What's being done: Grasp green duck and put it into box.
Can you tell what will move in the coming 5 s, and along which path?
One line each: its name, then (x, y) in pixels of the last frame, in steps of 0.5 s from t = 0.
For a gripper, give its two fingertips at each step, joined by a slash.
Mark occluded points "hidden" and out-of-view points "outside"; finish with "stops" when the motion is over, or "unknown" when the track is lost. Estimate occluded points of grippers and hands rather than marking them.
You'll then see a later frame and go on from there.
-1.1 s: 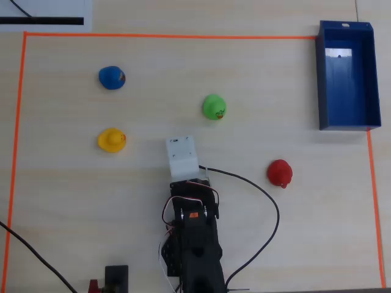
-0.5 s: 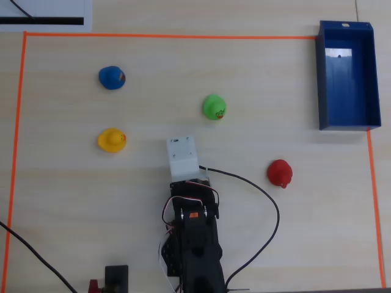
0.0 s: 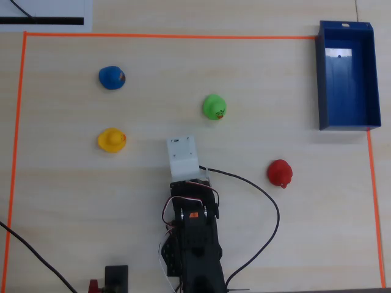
green rubber duck: (214, 107) (214, 107) (214, 107) (214, 107) (214, 107) (214, 107) (214, 107) (217, 107) (229, 103) (268, 85) (328, 69)
gripper: (188, 182)/(187, 183) (188, 182)/(187, 183) (188, 182)/(187, 183) (191, 178)/(191, 178) (216, 103)/(188, 105) (226, 98)/(199, 99) (228, 102)/(201, 103) (230, 105)/(205, 106) (231, 103)/(226, 103) (266, 80)/(262, 78) (354, 54)/(351, 51)

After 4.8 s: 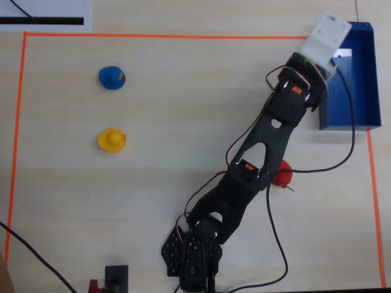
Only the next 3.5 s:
green rubber duck: (309, 67) (358, 73) hidden (338, 93) stops
gripper: (314, 60)/(310, 58) (368, 74)/(365, 71) (363, 83)/(359, 79) (370, 92)/(361, 83) (272, 47)/(264, 42) (190, 152)/(186, 152) (189, 182)/(187, 182) (189, 183)/(188, 183)

